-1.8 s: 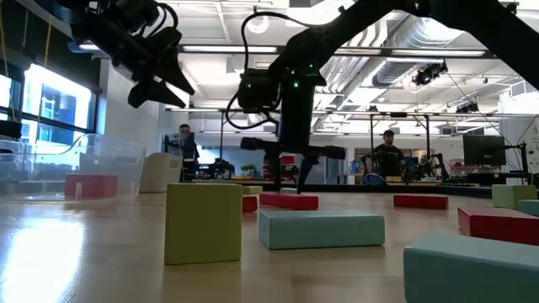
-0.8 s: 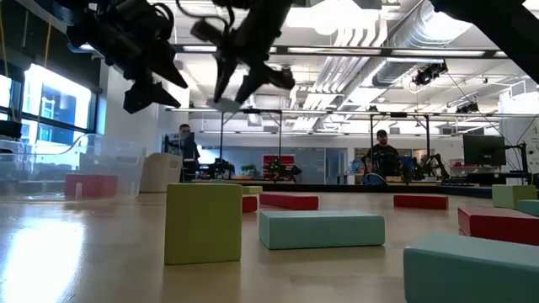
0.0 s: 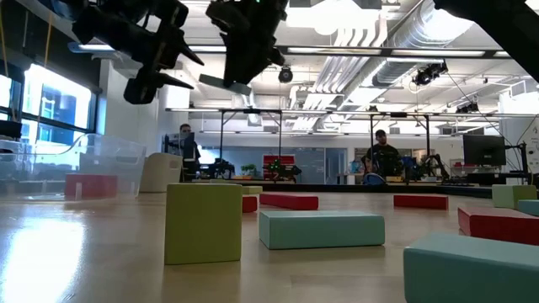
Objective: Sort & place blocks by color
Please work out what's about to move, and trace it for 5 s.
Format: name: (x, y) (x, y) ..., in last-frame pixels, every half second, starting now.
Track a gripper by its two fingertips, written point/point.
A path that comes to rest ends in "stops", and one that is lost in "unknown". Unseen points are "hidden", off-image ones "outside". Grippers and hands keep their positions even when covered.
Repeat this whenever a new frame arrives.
light blue block: (225, 85) (211, 75) (207, 74) (205, 76) (200, 79) (166, 76) (118, 62) hidden hidden hidden hidden
robot's left gripper: (193, 86)/(203, 65) (196, 86)/(206, 64) (202, 75)/(206, 66) (203, 70)/(205, 66) (196, 80)/(198, 76) (167, 74)/(169, 70) (80, 56)/(81, 50) outside outside outside outside
robot's right gripper: (227, 88)/(233, 90) (210, 76)/(217, 79) (208, 74)/(214, 78) (209, 75)/(216, 78) (205, 72)/(219, 80) (211, 73)/(224, 81) (216, 80)/(230, 87) (220, 84)/(234, 90) (221, 84)/(235, 91) (246, 96)/(258, 100) (260, 99)/(269, 103)

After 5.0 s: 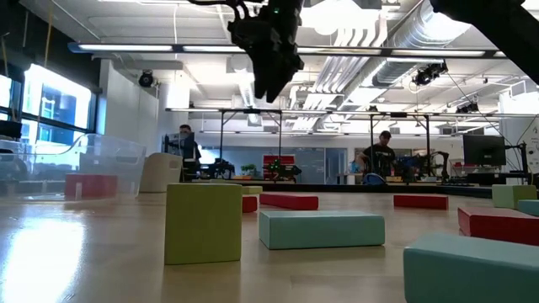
robot's left gripper: outside outside (93, 55)/(100, 27) (179, 70)/(185, 57) (195, 59)/(200, 53) (196, 34)/(204, 27) (222, 71)/(230, 68) (227, 127)/(234, 127) (224, 151)/(230, 152) (225, 152)/(232, 154) (211, 176)/(222, 178)
robot's right gripper: (259, 99)/(269, 103) (263, 103)/(271, 106) (272, 111)/(277, 112) (276, 115)/(282, 116) (276, 116)/(284, 117) (277, 116)/(286, 117) (282, 118)/(292, 118) stops

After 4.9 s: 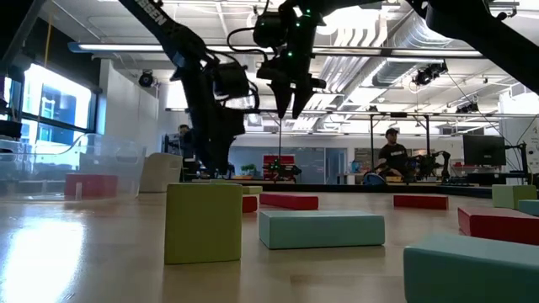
green block: (218, 186) (218, 186) (218, 186) (218, 186) (218, 186) (215, 159) (194, 131) (168, 136) (156, 151) (155, 155) hidden
robot's left gripper: (213, 172)/(223, 173) (212, 173)/(223, 175) (216, 171)/(225, 174) (213, 186)/(222, 189) (218, 186)/(222, 188) (218, 169)/(222, 169) (195, 126)/(200, 126) (162, 137)/(168, 137) (156, 158)/(162, 158) (155, 158)/(162, 159) (158, 154)/(166, 154)
robot's right gripper: (281, 118)/(294, 119) (281, 118)/(293, 119) (279, 118)/(291, 119) (277, 117)/(290, 119) (277, 117)/(289, 119) (277, 117)/(290, 119) (275, 117)/(288, 119) (270, 114)/(284, 118) (279, 115)/(294, 118) (288, 109)/(301, 113) (288, 108)/(299, 112)

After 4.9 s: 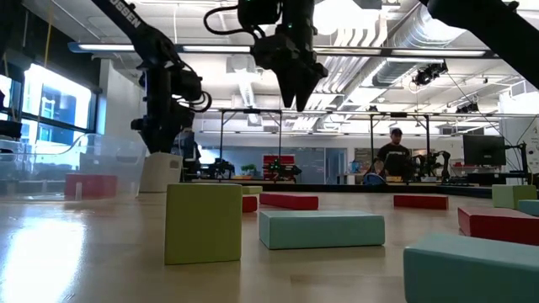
red block: (421, 202) (421, 202) (421, 202) (421, 202) (421, 202) (421, 202) (421, 202) (421, 202) (424, 199) (370, 105) hidden
robot's left gripper: (156, 158)/(165, 158) (166, 125)/(174, 124) (173, 111)/(182, 109) (185, 107)/(194, 103) (197, 101)/(207, 94) (201, 92)/(214, 82) (202, 88)/(215, 75) (202, 87)/(215, 76) (215, 81)/(228, 67) (240, 56)/(248, 39) (268, 2)/outside
robot's right gripper: (288, 108)/(299, 112) (290, 108)/(298, 112) (361, 122)/(363, 122) (412, 131)/(418, 136) (421, 148)/(428, 152) (424, 179)/(430, 181) (428, 197)/(431, 197) (434, 221)/(438, 217) (438, 206)/(441, 207) (373, 112)/(376, 124) outside/(319, 3)

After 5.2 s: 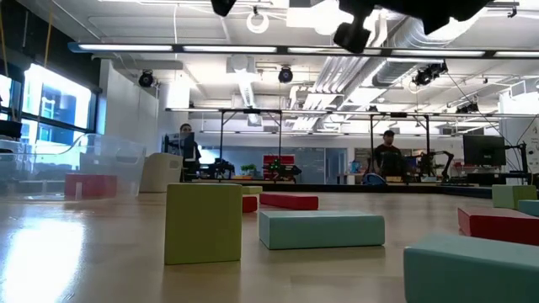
red block: hidden hidden hidden hidden hidden hidden hidden hidden (169, 38) (120, 84) (75, 130)
robot's left gripper: outside outside outside outside outside outside outside outside (175, 46)/(176, 43) (125, 93)/(126, 92) (88, 135)/(89, 135)
robot's right gripper: outside outside outside outside outside outside outside outside outside outside outside/(278, 4)

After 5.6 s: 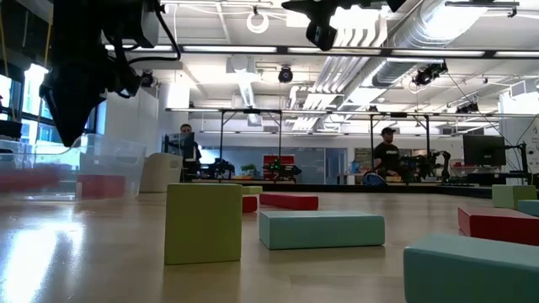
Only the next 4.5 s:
red block: (27, 179) (12, 191) stops
light blue block: (322, 230) (322, 230) (322, 230) (322, 230) (322, 230) (322, 230) (322, 230) (319, 225) (302, 196) (250, 125)
robot's left gripper: (69, 147)/(72, 147) (69, 147)/(72, 146) (69, 116)/(68, 111) (49, 45)/(43, 26) (13, 7)/outside (13, 7)/outside (13, 7)/outside (16, 9)/outside (45, 16)/outside (99, 47)/(102, 22)
robot's right gripper: outside/(282, 5) outside/(285, 16) outside/(295, 13) outside/(310, 32) (328, 107)/(312, 128) (334, 178)/(307, 181) (364, 242)/(324, 229) (343, 245)/(330, 240) (307, 189)/(302, 194) (260, 125)/(259, 132)

